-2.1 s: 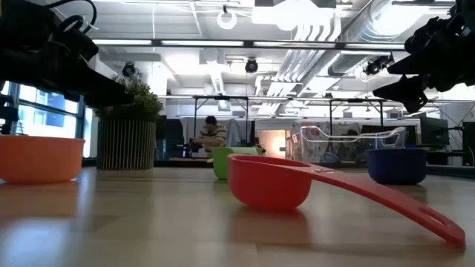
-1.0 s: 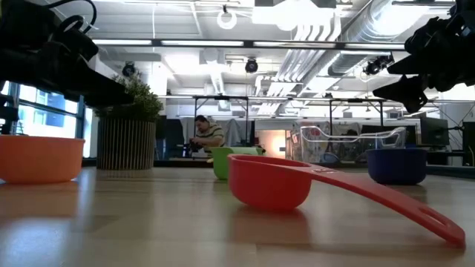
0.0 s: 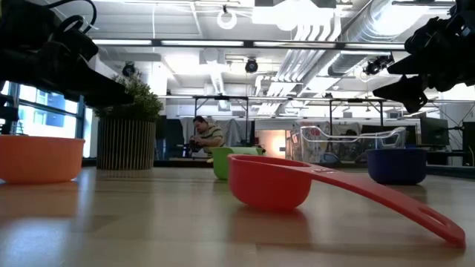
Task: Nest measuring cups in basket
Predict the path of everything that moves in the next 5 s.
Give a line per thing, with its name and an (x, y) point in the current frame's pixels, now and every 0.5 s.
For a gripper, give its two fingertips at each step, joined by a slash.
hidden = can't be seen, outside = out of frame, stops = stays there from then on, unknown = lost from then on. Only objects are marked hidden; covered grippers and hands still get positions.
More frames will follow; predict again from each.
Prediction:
robot's left gripper: (134, 100)/(125, 92) (134, 100)/(125, 92) (134, 100)/(125, 92) (133, 100)/(126, 90) (137, 73)/(134, 56) (153, 47)/(156, 27) (178, 60)/(187, 43) (204, 95)/(218, 80) (213, 117)/(229, 104) (215, 142)/(233, 131) (212, 152)/(230, 143)

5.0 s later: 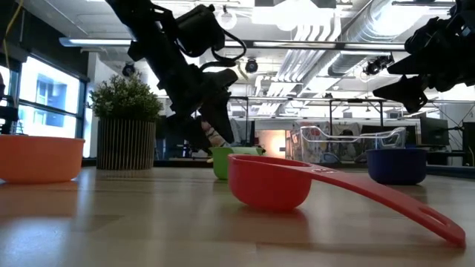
green measuring cup: (235, 162) (235, 162) (234, 162) (222, 153) (194, 125) (123, 86) (58, 82) (45, 108) (45, 125) (46, 139) (46, 154)
robot's left gripper: (212, 152)/(230, 143) (212, 161)/(229, 154) (218, 158)/(225, 155) (221, 158)/(222, 157) (195, 128)/(195, 128) (133, 87)/(133, 87) (78, 93)/(78, 93) (62, 114)/(62, 114) (67, 126)/(67, 126) (67, 128)/(66, 127) (68, 126)/(66, 123)

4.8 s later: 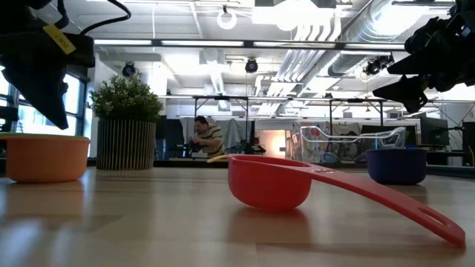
robot's left gripper: (67, 128)/(66, 127) (92, 95)/(91, 89) (141, 43)/(139, 34) (162, 12)/(159, 1) outside outside (182, 2)/outside (182, 3)/outside (179, 11)/(182, 1) (179, 12)/(181, 2) (178, 15)/(181, 5)
robot's right gripper: (386, 74)/(373, 95) (386, 74)/(373, 95) (386, 74)/(373, 95) (386, 74)/(373, 95) (385, 76)/(372, 94) (380, 75)/(370, 95) (372, 17)/(363, 49) outside (376, 10)/(387, 38) (370, 68)/(391, 86) (387, 107)/(410, 114)

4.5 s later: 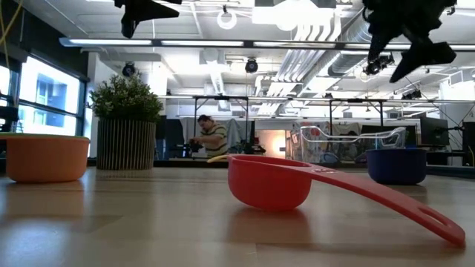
dark blue measuring cup: (396, 166) (396, 166) (396, 166) (396, 166) (392, 166) (348, 139) (305, 118) (273, 110) (252, 112) (260, 149) (262, 158)
robot's left gripper: (179, 12)/(181, 2) (178, 15)/(181, 5) (178, 15)/(181, 5) (178, 15)/(181, 5) (178, 15)/(180, 5) (175, 24)/(177, 15) (175, 19)/(176, 8) (177, 11)/outside stops
robot's right gripper: (370, 68)/(391, 86) (387, 107)/(410, 114) (399, 147)/(421, 143) (405, 174)/(426, 164) (410, 172)/(416, 169) (361, 143)/(361, 143) (292, 104)/(292, 104) (250, 94)/(250, 94) (264, 128)/(265, 128) (273, 159)/(274, 159) (274, 163)/(274, 163)

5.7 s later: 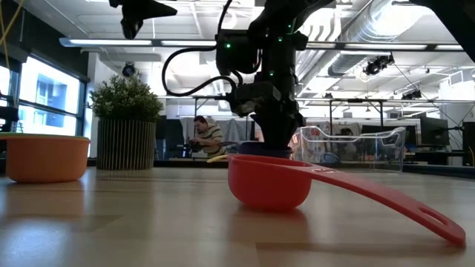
robot's left gripper: (177, 11)/outside (177, 12)/(177, 1) (176, 9)/outside (177, 7)/outside (204, 10)/(203, 4) (236, 32)/(236, 28) (252, 83)/(250, 82) (255, 118)/(249, 121) (254, 140)/(247, 144) (253, 150)/(246, 155) (250, 157)/(248, 159)
robot's right gripper: (273, 163)/(275, 163) (272, 160)/(276, 161) (278, 148)/(284, 150) (273, 90)/(280, 94) (291, 5)/(298, 12) outside outside/(314, 6) (310, 1)/(317, 8) stops

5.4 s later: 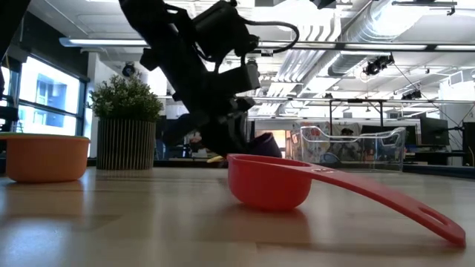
dark blue measuring cup: (255, 154) (243, 145) (209, 126) (173, 85) (116, 70) (82, 81) (61, 85) (52, 95) (49, 103) (46, 108) (45, 111)
robot's left gripper: (248, 168)/(247, 169) (246, 150)/(246, 150) (214, 121)/(214, 121) (188, 80)/(188, 80) (139, 69)/(140, 69) (104, 84)/(104, 84) (80, 83)/(81, 83) (86, 100)/(86, 100) (81, 104)/(82, 104) (79, 111)/(79, 111) (78, 111)/(82, 111)
robot's right gripper: (311, 2)/(318, 9) (311, 2)/(318, 9) (312, 5)/(318, 12) (314, 12)/(319, 18) (314, 12)/(319, 18) (315, 13)/(320, 18) (316, 13)/(321, 19) (317, 14)/(321, 20) (319, 16)/(324, 21) stops

